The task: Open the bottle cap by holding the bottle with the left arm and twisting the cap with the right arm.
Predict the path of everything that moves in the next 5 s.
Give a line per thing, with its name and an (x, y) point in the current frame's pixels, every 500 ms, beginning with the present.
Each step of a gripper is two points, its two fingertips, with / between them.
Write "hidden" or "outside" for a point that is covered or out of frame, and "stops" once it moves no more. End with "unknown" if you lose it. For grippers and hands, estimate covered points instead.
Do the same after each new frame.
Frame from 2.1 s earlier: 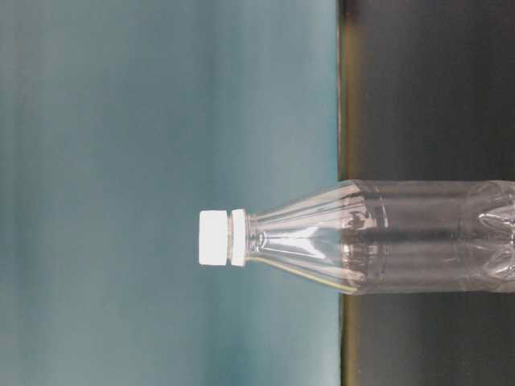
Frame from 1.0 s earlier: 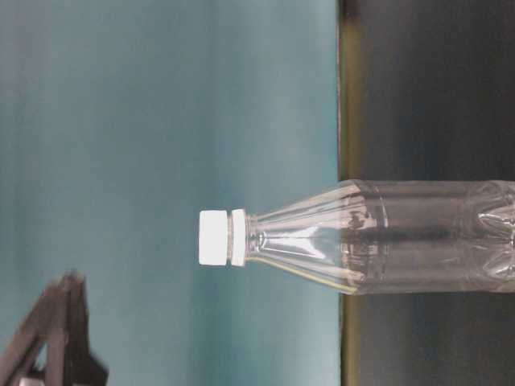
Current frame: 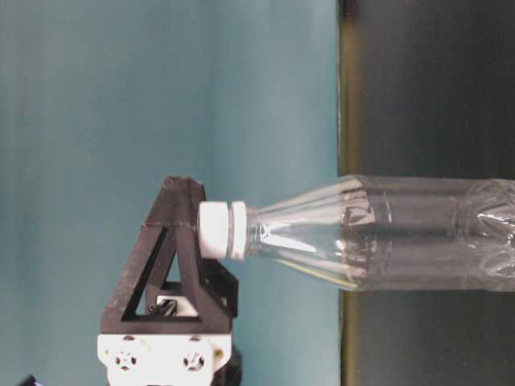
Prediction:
white bottle cap: (213, 230) (213, 233) (212, 235) (213, 236) (213, 242) (212, 234) (212, 231) (212, 234) stops
left gripper: outside outside outside outside outside outside (101, 12)/(134, 23) (104, 105)/(135, 102) (139, 203)/(167, 185) (190, 250)/(211, 224) (219, 249)/(221, 226)
right gripper: (177, 177)/(195, 182) (174, 167)/(191, 175) (170, 158)/(187, 168) (270, 148)/(267, 179) (392, 164)/(365, 177) (419, 160)/(387, 167) (422, 158)/(389, 164) (423, 160)/(389, 166) stops

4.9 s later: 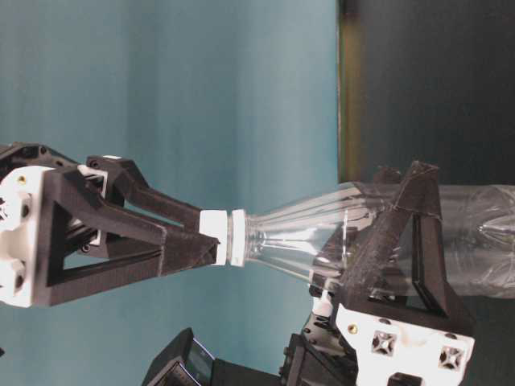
left gripper: (218, 250)/(220, 224) (223, 246)/(223, 231) (226, 227)/(220, 247) (229, 218)/(220, 253) (212, 216)/(200, 254) (170, 210)/(150, 257) (128, 204)/(101, 259) (179, 235)/(166, 234) (235, 261)/(237, 211) (236, 249)/(235, 223) (236, 232)/(230, 240)

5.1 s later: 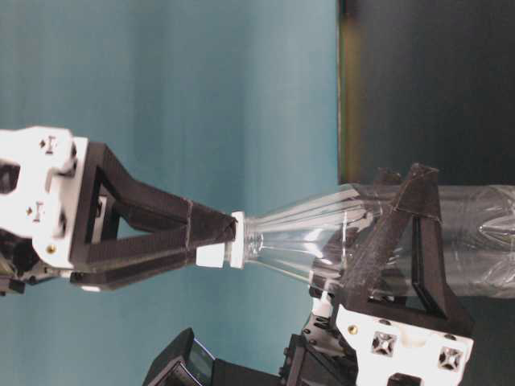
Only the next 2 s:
left gripper: (237, 228)/(229, 243) (237, 221)/(226, 253) (238, 224)/(226, 255) (212, 228)/(200, 268) (197, 231)/(184, 276)

